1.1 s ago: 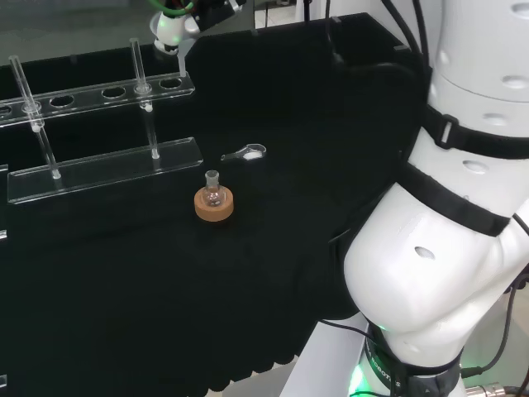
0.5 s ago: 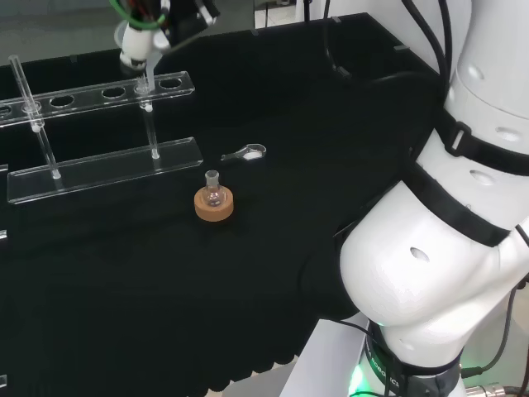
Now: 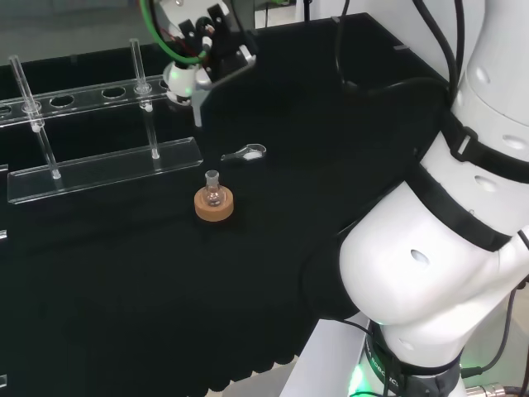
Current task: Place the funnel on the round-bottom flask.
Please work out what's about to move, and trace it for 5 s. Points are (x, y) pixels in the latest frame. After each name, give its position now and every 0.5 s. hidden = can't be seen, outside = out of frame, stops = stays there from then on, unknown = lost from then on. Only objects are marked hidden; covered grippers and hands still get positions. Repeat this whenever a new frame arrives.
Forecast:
translucent plastic funnel: (193, 88) (198, 103) (201, 120) (206, 130) (210, 137) (214, 137) (213, 138) (207, 141) (206, 145) (206, 153) (210, 156)
robot's hand: (187, 82) (194, 98) (197, 116) (202, 123) (206, 131) (212, 133) (212, 135) (200, 134) (202, 140) (202, 149) (206, 153)

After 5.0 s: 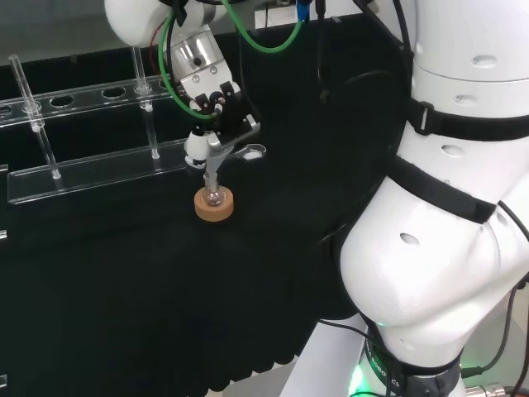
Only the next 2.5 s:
robot's hand: (206, 153) (207, 155) (211, 156) (199, 151) (185, 131) (197, 96)

